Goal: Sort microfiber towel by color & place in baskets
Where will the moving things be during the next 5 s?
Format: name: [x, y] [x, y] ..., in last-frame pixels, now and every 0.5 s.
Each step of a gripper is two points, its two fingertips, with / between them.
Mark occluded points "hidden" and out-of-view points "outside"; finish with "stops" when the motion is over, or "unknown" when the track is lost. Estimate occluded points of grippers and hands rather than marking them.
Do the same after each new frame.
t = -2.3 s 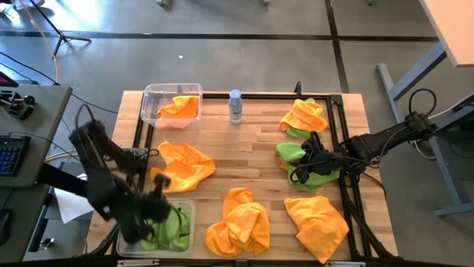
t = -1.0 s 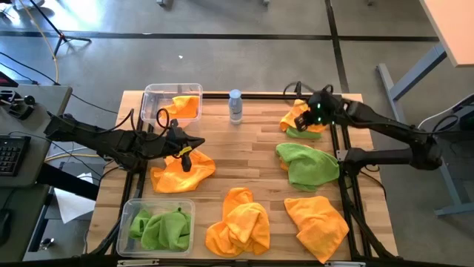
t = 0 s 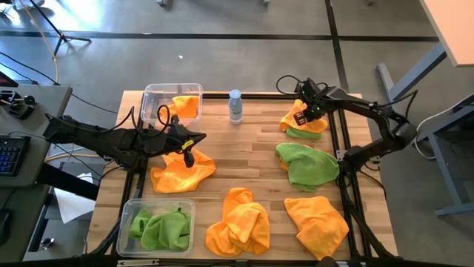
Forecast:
orange microfiber towel: [304, 117] [303, 122] [295, 123] [280, 121] [262, 135] [250, 145] [247, 146] [239, 139] [216, 115] [187, 85] [177, 92]
robot's left gripper: [206, 135]/[206, 135] [202, 124]/[202, 124] [203, 119]/[203, 119] [203, 117]/[203, 118] [214, 118]/[216, 127] [241, 115]/[243, 129] [258, 120]/[260, 134] [256, 131]/[256, 131] [227, 101]/[227, 101] [195, 62]/[195, 62] [188, 71]/[188, 71]
robot's right gripper: [308, 119]/[310, 118] [313, 116]/[313, 116] [310, 102]/[310, 102] [294, 98]/[294, 98] [268, 110]/[268, 110] [251, 120]/[251, 120] [248, 127]/[248, 127] [257, 124]/[257, 124] [268, 128]/[270, 123] [273, 128]/[277, 123] [269, 132]/[273, 128]

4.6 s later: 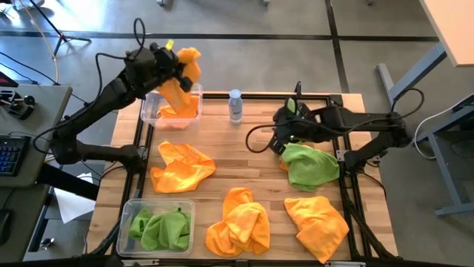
orange microfiber towel: [181, 79] [176, 95] [173, 102] [173, 104] [173, 105] [174, 105] stops
robot's left gripper: [190, 56]/[190, 56] [188, 76]/[188, 76] [184, 95]/[184, 95] [181, 97]/[181, 98] [174, 101]/[175, 104] [167, 104]/[172, 111] [171, 88]/[177, 96] [167, 89]/[173, 96] [167, 90]/[173, 97] [180, 104]/[180, 104] [197, 124]/[197, 124]
robot's right gripper: [273, 129]/[277, 124] [269, 133]/[273, 128] [281, 132]/[284, 130] [282, 151]/[282, 151] [281, 150]/[281, 150] [281, 151]/[281, 151] [282, 153]/[282, 153] [282, 153]/[282, 153] [282, 151]/[282, 151] [289, 155]/[289, 155] [299, 151]/[299, 151]

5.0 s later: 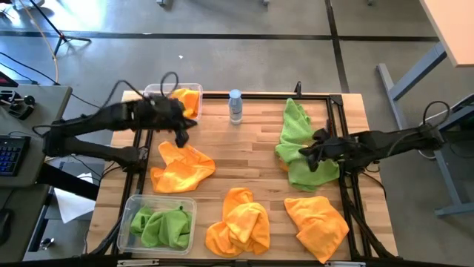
green microfiber towel: [309, 165] [309, 165] [309, 165] [309, 165] [309, 165] [309, 164] [306, 152] [294, 125] [282, 144] [266, 155] [263, 159]
robot's left gripper: [197, 124]/[197, 124] [214, 150]/[214, 150] [220, 154]/[220, 154] [222, 155]/[222, 155] [222, 157]/[222, 157] [222, 157]/[222, 157] [223, 156]/[223, 156] [225, 149]/[225, 149] [229, 138]/[229, 141] [244, 132]/[246, 144] [269, 141]/[271, 154]
robot's right gripper: [299, 151]/[299, 151] [310, 138]/[310, 138] [312, 152]/[312, 151] [307, 156]/[308, 149] [305, 159]/[307, 152] [306, 158]/[307, 157] [310, 142]/[310, 142] [311, 115]/[311, 115] [293, 133]/[293, 133] [272, 149]/[272, 149] [268, 149]/[268, 149]

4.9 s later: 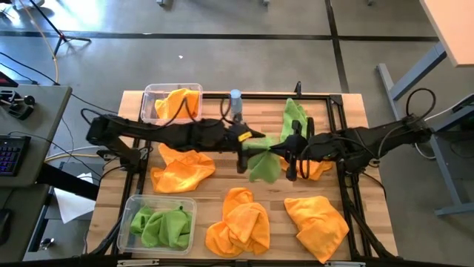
green microfiber towel: [263, 159] [261, 159] [260, 159] [243, 158] [227, 157] [210, 167] [193, 193] [176, 219] [164, 230] [158, 230] [158, 230]
robot's left gripper: [266, 137]/[268, 150] [270, 149]/[272, 160] [269, 149]/[269, 150] [265, 147]/[265, 147] [254, 144]/[254, 144] [218, 157]/[218, 157] [185, 204]/[185, 204] [172, 220]/[172, 220] [177, 221]/[177, 221] [177, 221]/[177, 222] [173, 223]/[174, 229]
robot's right gripper: [269, 149]/[269, 149] [267, 149]/[267, 149] [270, 150]/[270, 150] [277, 154]/[277, 154] [283, 159]/[285, 150] [279, 162]/[282, 155] [272, 175]/[275, 169] [271, 180]/[273, 175] stops

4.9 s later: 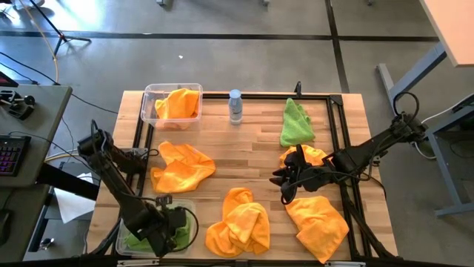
orange microfiber towel: [181, 168] [181, 168] [181, 168] [181, 168] [181, 168] [181, 168] [181, 168] [181, 168] [181, 168] [192, 169] [196, 138]
robot's left gripper: [175, 222]/[175, 227] [173, 222]/[173, 233] [166, 216]/[167, 228] [167, 207]/[168, 219] [181, 186]/[183, 196] [206, 150]/[208, 158] [205, 159]/[208, 165] [202, 164]/[208, 168] [199, 168]/[205, 172] [211, 166]/[211, 166] [196, 129]/[196, 129]
robot's right gripper: [271, 180]/[274, 174] [271, 180]/[274, 174] [271, 180]/[274, 174] [272, 179]/[275, 174] [282, 184]/[285, 180] [281, 168]/[281, 167] [286, 153]/[286, 151] [288, 155]/[288, 153] [288, 154]/[288, 153] [288, 155]/[288, 154] [284, 144]/[284, 143]

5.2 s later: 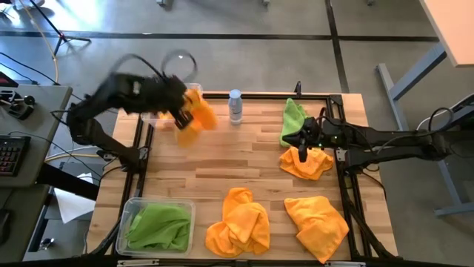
orange microfiber towel: [195, 117] [175, 90] [172, 74] [173, 93] [174, 104] stops
robot's left gripper: [186, 101]/[186, 101] [163, 66]/[163, 66] [160, 50]/[160, 50] [162, 86]/[162, 86] [172, 100]/[172, 100] [176, 104]/[178, 105] [173, 104]/[179, 105] [172, 90]/[179, 90] [185, 97]/[189, 99] [204, 119]/[204, 119] [212, 135]/[212, 135]

